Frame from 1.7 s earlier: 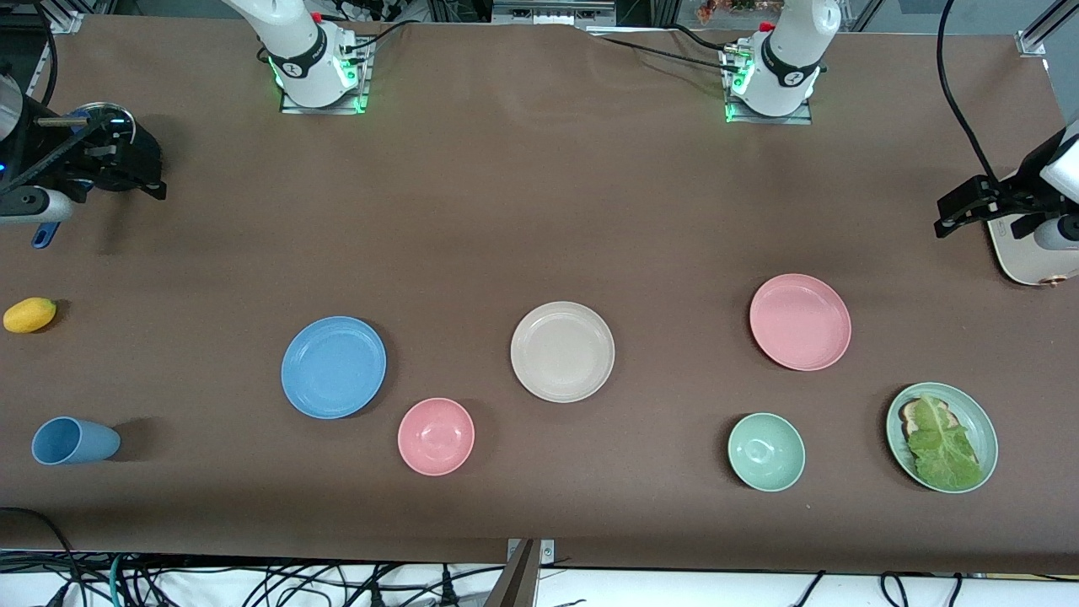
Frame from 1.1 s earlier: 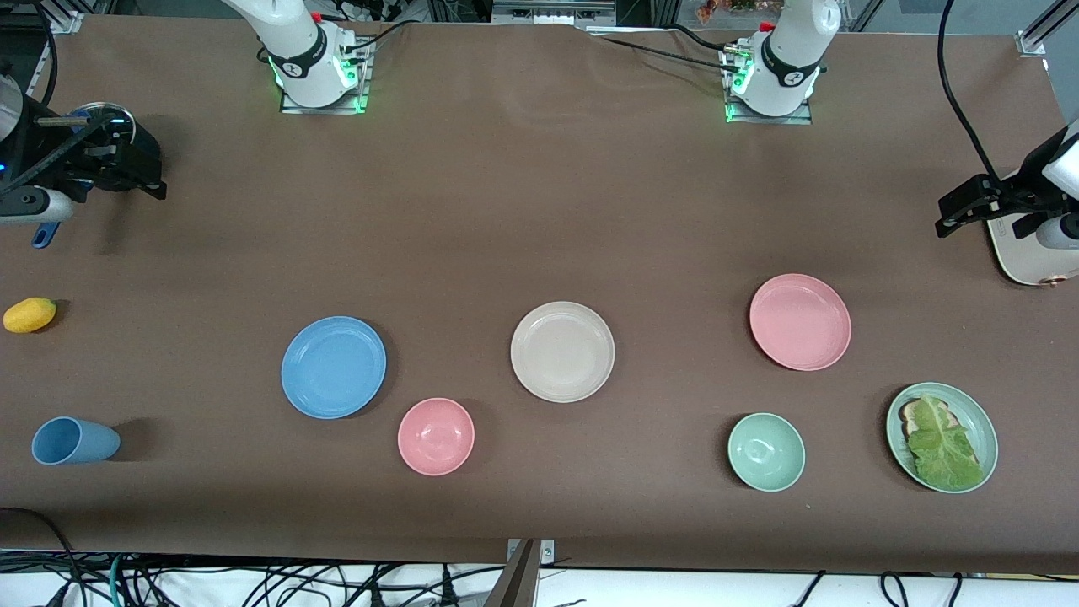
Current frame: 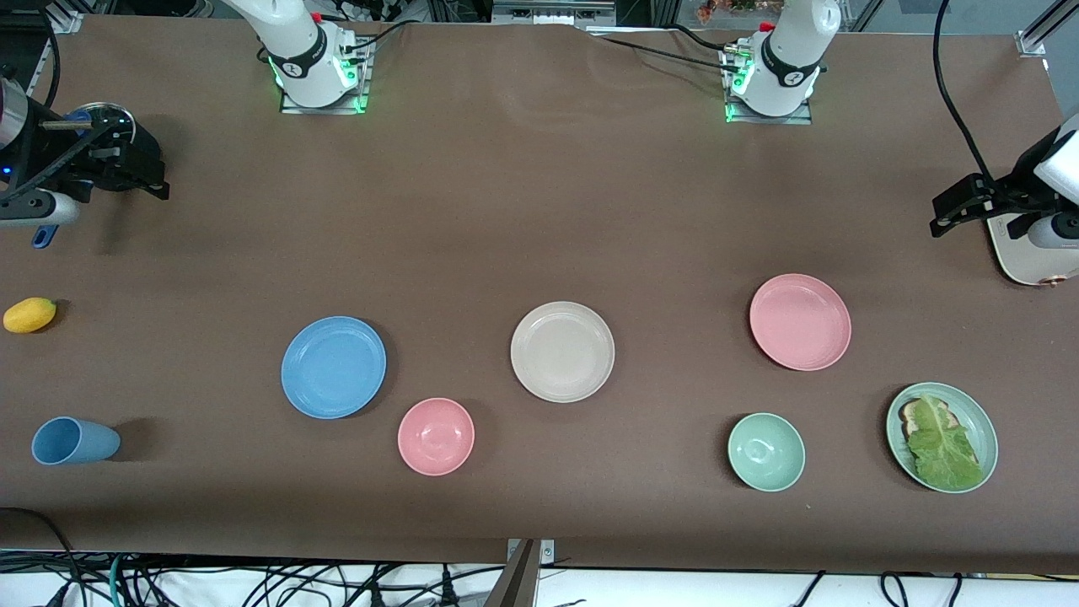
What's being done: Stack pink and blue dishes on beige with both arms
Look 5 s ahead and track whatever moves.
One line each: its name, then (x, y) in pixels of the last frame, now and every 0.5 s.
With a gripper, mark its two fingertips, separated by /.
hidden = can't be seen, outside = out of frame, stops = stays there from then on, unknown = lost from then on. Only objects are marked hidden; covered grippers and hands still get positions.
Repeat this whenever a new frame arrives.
pink plate: (801, 322) (801, 322) (801, 322) (801, 322) (801, 322) (801, 322) (801, 322) (801, 322) (799, 322) (767, 327) (711, 334)
robot's left gripper: (935, 230)/(1006, 232) (934, 230)/(1005, 232) (934, 230)/(1005, 232) (934, 230)/(1005, 232) (897, 267)/(958, 268) (860, 306)/(911, 306) (845, 319)/(891, 316) (820, 310)/(860, 308) (831, 314)/(843, 313) (820, 317)/(823, 317) (742, 312)/(744, 311)
robot's right gripper: (92, 196)/(164, 193) (99, 199)/(170, 196) (101, 199)/(171, 197) (104, 200)/(174, 197) (111, 202)/(179, 199) (114, 205)/(182, 202) (125, 214)/(191, 211) (139, 231)/(202, 229) (191, 290)/(246, 287) (232, 334)/(280, 334) (245, 364)/(290, 364)

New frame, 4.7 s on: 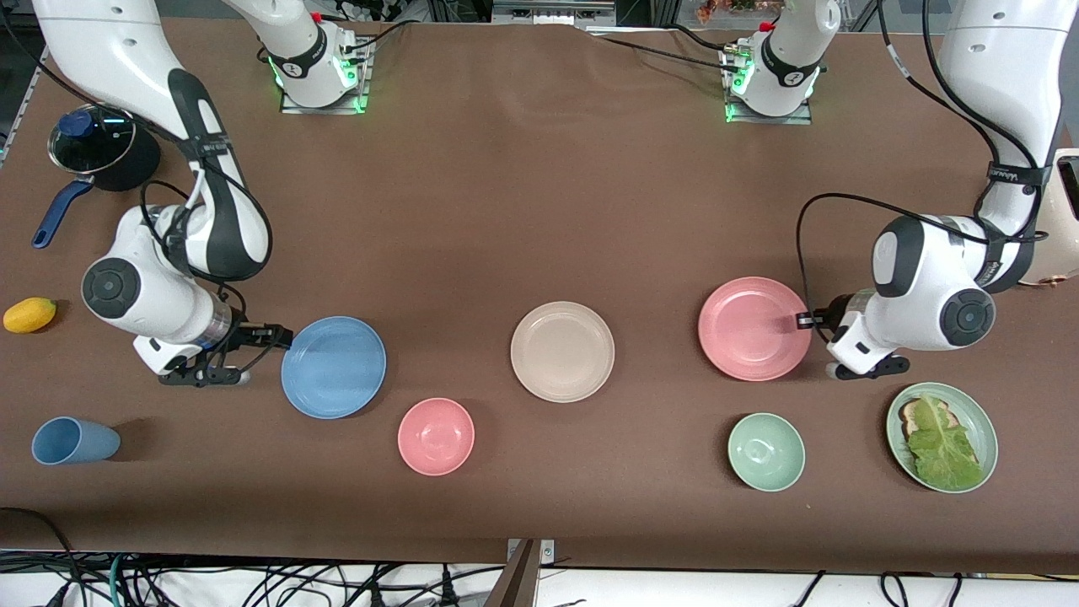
pink plate: (754, 329) (690, 336) (627, 343) (564, 351) (563, 351) (563, 351) (563, 351) (563, 351) (563, 351) hidden hidden
blue plate: (334, 366) (335, 366) (336, 366) (337, 366) (355, 367) (372, 367) (415, 364) (475, 358) (535, 352) (562, 350) (563, 351)
robot's left gripper: (800, 317)/(803, 317) (705, 302)/(708, 302) (617, 310)/(620, 309) (617, 335)/(642, 328) (683, 356)/(726, 343) (789, 352)/(834, 341) (841, 343)/(890, 334) (871, 275)/(928, 271) (885, 236)/(947, 232) stops
robot's right gripper: (238, 345)/(284, 345) (250, 366)/(293, 367) (265, 368)/(298, 369) (286, 367)/(300, 368) (289, 371)/(292, 371) (289, 368)/(291, 368) (407, 349)/(409, 349) (499, 328)/(501, 329) (517, 325)/(519, 326) (501, 328)/(518, 337) (376, 343)/(425, 356)

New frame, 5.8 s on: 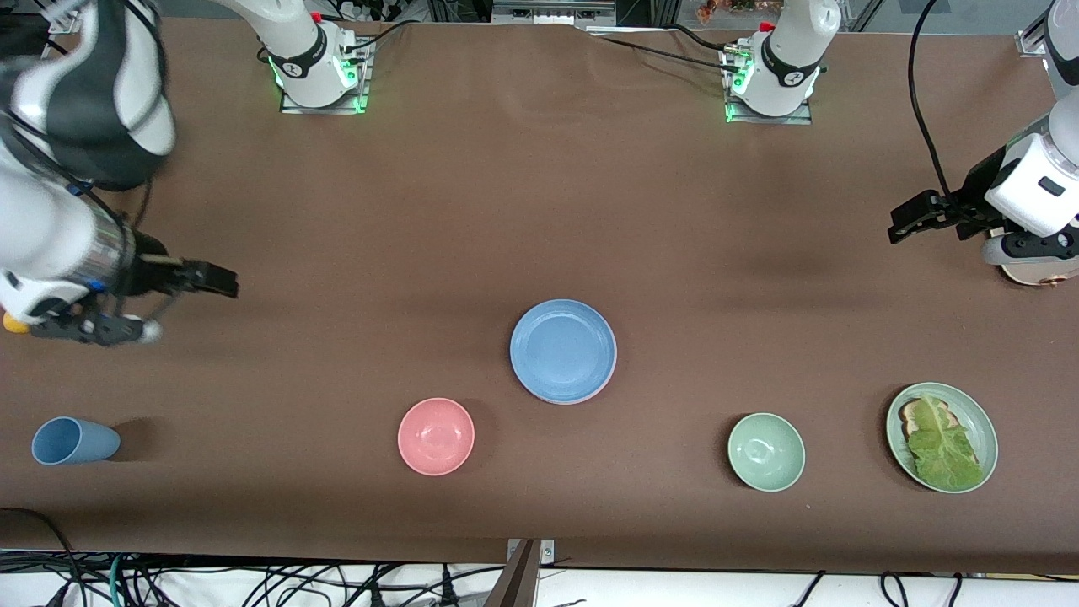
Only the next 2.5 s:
robot's right gripper: (169, 285)/(229, 288) (118, 240)/(178, 242) (118, 227)/(176, 227) (102, 209)/(165, 208) (92, 207)/(158, 207) (91, 207)/(156, 207)

